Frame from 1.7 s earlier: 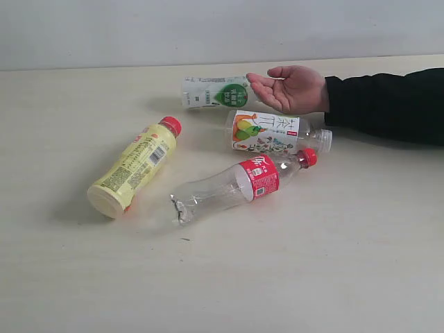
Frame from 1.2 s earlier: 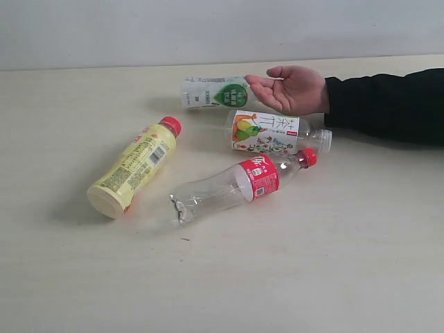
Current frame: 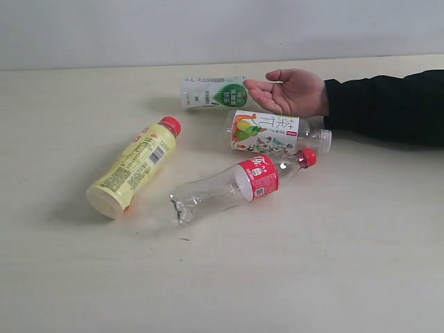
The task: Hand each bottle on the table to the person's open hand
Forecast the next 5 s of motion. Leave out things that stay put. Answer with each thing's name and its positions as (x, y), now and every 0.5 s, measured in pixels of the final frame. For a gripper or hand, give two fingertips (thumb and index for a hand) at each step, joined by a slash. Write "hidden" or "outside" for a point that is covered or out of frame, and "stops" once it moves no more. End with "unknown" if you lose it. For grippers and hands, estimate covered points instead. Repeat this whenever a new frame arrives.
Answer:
clear cola bottle with red label: (240, 185) (240, 185) (240, 185) (240, 185) (242, 188) (245, 198) (257, 169) (275, 110) (290, 64) (290, 71) (290, 75)
person's hand: (266, 76)/(244, 82) (266, 76)/(244, 82) (266, 76)/(244, 82) (266, 76)/(244, 82) (266, 76)/(245, 82) (266, 76)/(245, 82) (266, 76)/(245, 82) (267, 76)/(246, 83) (269, 75)/(247, 83) (274, 74)/(250, 84) (279, 72)/(252, 84)
robot's left gripper: outside (110, 91)/(116, 91) (220, 132)/(251, 177) (225, 165)/(252, 209) (230, 193)/(253, 232) (224, 213)/(237, 236) (273, 176)/(297, 200) (333, 66)/(366, 49) (318, 92)/(341, 73) (321, 85)/(343, 64) (312, 109)/(345, 77)

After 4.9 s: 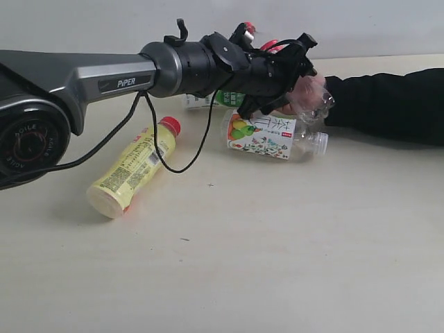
clear cola bottle with red label: (290, 76) (291, 74) (293, 73) (313, 62) (382, 29) hidden hidden hidden hidden hidden hidden
person's hand: (279, 73)/(252, 85) (280, 70)/(253, 82) (282, 65)/(253, 77) (309, 43)/(271, 57) (392, 0)/(343, 25) outside (318, 83)/(302, 94) (261, 66)/(237, 70) stops
robot's left gripper: (314, 107)/(342, 79) (312, 110)/(346, 75) (321, 116)/(359, 82) (349, 82)/(402, 39) (394, 9)/(407, 1) (284, 7)/(285, 7) (192, 25)/(193, 25) (151, 39)/(152, 40) (113, 83)/(173, 113) (129, 134)/(177, 166) (133, 157)/(178, 181)

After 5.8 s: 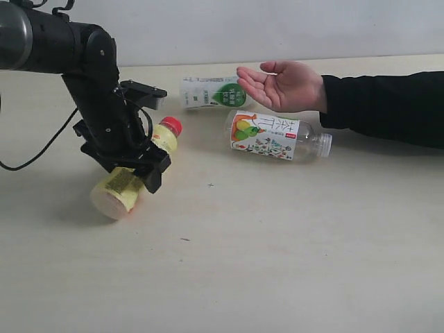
yellow bottle with red cap: (136, 169) (144, 150) (190, 111) (268, 57) (289, 36) (280, 45) (278, 58) (281, 61) (304, 43) hidden hidden
person's hand: (260, 66)/(237, 69) (262, 64)/(238, 67) (263, 63)/(238, 67) (264, 63)/(237, 68) (264, 63)/(238, 70) (271, 61)/(241, 72) (281, 58)/(246, 73) (285, 57)/(249, 72) (310, 42)/(271, 61) outside outside
robot's left gripper: (138, 174)/(174, 193) (140, 176)/(167, 190) (171, 132)/(204, 138) (278, 91)/(324, 72) (309, 68)/(344, 39) (304, 85)/(334, 60) (298, 92)/(329, 62) (295, 110)/(337, 71) (304, 90)/(358, 52) (320, 59)/(381, 34) (339, 58)/(340, 57)

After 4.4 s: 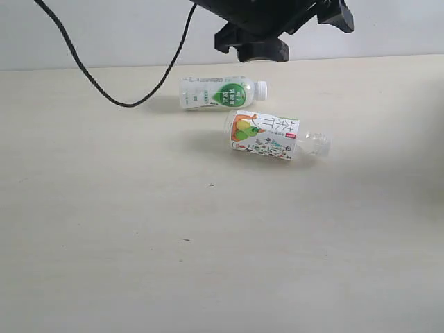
person's hand: outside outside outside (296, 35)/(280, 44) (274, 45)/(250, 53) (268, 54)/(243, 65) (266, 56)/(241, 70) (266, 57)/(241, 70) stops
robot's left gripper: (316, 61)/(383, 31) (339, 56)/(348, 54) (272, 78)/(272, 79) (181, 39)/(182, 39) (171, 8)/(171, 8) (189, 42)/(190, 43) (197, 24)/(204, 75) (202, 60)/(207, 106) (219, 70)/(226, 115) (223, 71)/(230, 116) (223, 71)/(231, 116)

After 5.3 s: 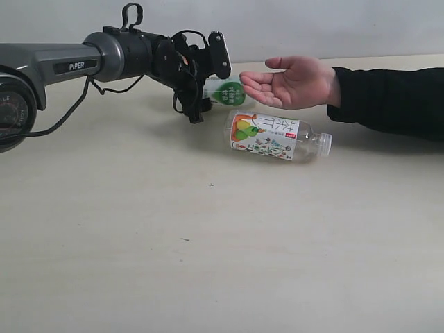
white bottle with green label: (221, 90) (219, 88) (214, 87) (190, 81) (234, 69) (294, 56) (354, 44) (334, 54) (300, 70) (292, 82) (290, 83)
person's hand: (265, 62)/(241, 74) (265, 62)/(242, 73) (265, 63)/(242, 73) (266, 65)/(243, 72) (267, 66)/(244, 74) (267, 67)/(244, 76) (268, 68)/(244, 79) (269, 69)/(245, 80) (273, 69)/(246, 83) (286, 68)/(254, 86) (293, 67)/(261, 87)
robot's left gripper: (224, 76)/(231, 112) (225, 80)/(230, 108) (223, 80)/(228, 108) (206, 79)/(213, 106) (145, 63)/(165, 88) (240, 38)/(285, 69) (398, 64)/outside (340, 79)/(385, 60) (302, 99)/(341, 80) (297, 107)/(333, 88) (286, 112)/(345, 82)

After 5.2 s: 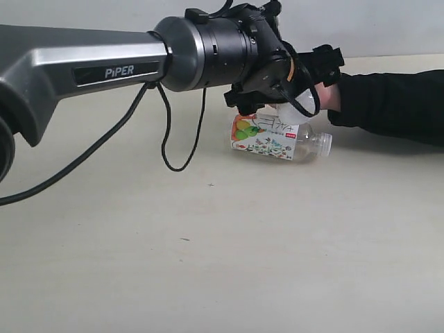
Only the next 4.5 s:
person's hand: (295, 67)/(264, 87) outside outside outside (401, 132)/(379, 152) (319, 131)/(304, 145) (330, 95)/(313, 100) (288, 69)/(264, 74) (271, 62)/(245, 67) (272, 67)/(245, 73)
robot's left gripper: (285, 111)/(351, 89) (306, 130)/(378, 169) (368, 211)/(417, 286) (367, 206)/(367, 207) (311, 154)/(311, 155) (273, 123)/(273, 123) (244, 79)/(244, 79) (257, 79)/(255, 92) (283, 84)/(272, 135) (282, 107)/(275, 155)

